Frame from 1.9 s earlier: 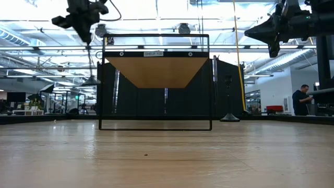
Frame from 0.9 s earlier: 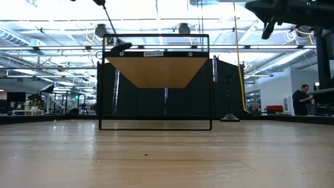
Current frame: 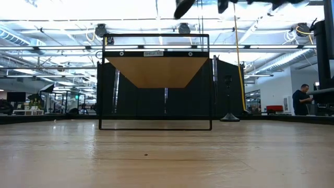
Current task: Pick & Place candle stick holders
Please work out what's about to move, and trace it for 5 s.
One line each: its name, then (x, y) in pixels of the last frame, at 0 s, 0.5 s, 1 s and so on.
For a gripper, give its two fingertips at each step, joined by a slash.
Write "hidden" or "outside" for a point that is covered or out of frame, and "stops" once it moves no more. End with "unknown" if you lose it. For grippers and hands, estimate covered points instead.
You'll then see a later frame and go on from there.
black candlestick holder: (181, 3) (198, 4) (201, 7) (205, 11) (216, 9) (219, 11) (217, 12) (218, 9) (220, 8) (221, 7) (222, 6)
robot's left gripper: outside outside outside outside outside outside outside outside outside outside (169, 1)/outside
robot's right gripper: outside outside outside outside outside outside/(183, 1) outside outside outside stops

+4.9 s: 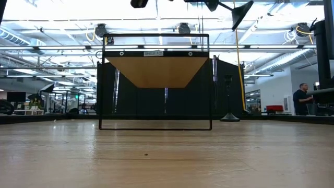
black candlestick holder: (224, 6) (214, 7) (204, 8) (191, 19) (179, 29) (174, 38) (172, 42) (172, 42) (171, 43) (174, 39) (174, 43)
robot's left gripper: (171, 1)/outside (148, 3)/outside (104, 17)/(111, 14) (89, 18)/(96, 13) (88, 26)/(95, 20) stops
robot's right gripper: outside outside outside outside (164, 10)/(164, 11) (158, 28)/(158, 29) (160, 29)/(160, 29) (159, 29)/(160, 30) (160, 30)/(160, 31) (164, 26)/(164, 27) (164, 31)/(165, 33)

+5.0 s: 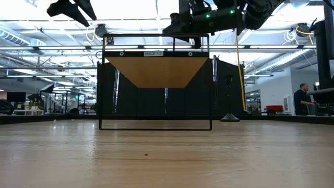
robot's right gripper: (164, 31)/(165, 33) (164, 31)/(165, 33) (163, 30)/(165, 33) (163, 29)/(165, 33) (167, 28)/(171, 33) (176, 20)/(180, 26) (181, 13)/(185, 20) (200, 17)/(206, 22) (218, 38)/(225, 42) (222, 51)/(228, 56) (221, 68)/(228, 72)

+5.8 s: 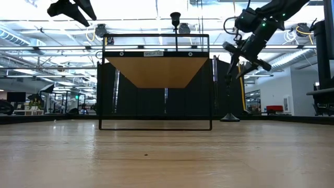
robot's right gripper: (228, 74)/(236, 78) (224, 81)/(232, 85) (228, 83)/(232, 86) (230, 84)/(231, 85) (231, 83)/(231, 84) (232, 80)/(233, 80) (230, 78)/(230, 78) (229, 72)/(229, 72) (228, 71)/(228, 71) (231, 69)/(231, 69) (233, 70)/(233, 70)

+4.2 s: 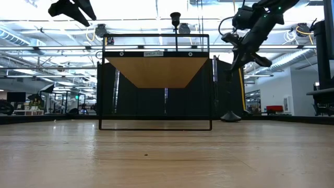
black candlestick holder: (230, 96) (233, 96) (234, 96) (234, 96) (234, 97) (234, 97) (234, 97) (234, 97) (234, 97) (234, 93) (235, 88)
robot's right gripper: (230, 72)/(230, 72) (233, 69)/(233, 69) (235, 70)/(235, 70) (236, 71)/(236, 71) (230, 68)/(233, 70) (233, 68)/(236, 71) (234, 73)/(237, 75) (232, 78)/(236, 80) (234, 84)/(236, 85) (239, 81)/(239, 82) (244, 71)/(245, 71)

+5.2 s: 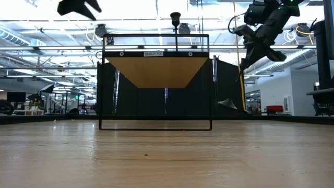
black candlestick holder: (235, 86) (247, 62) (258, 39) (270, 15) hidden hidden hidden hidden hidden hidden hidden
robot's left gripper: (96, 21)/(101, 14) (125, 6)/outside outside outside outside outside outside outside outside outside outside
robot's right gripper: (244, 67)/(244, 67) (251, 50)/(251, 51) (277, 17)/(277, 17) outside outside outside outside outside outside outside outside

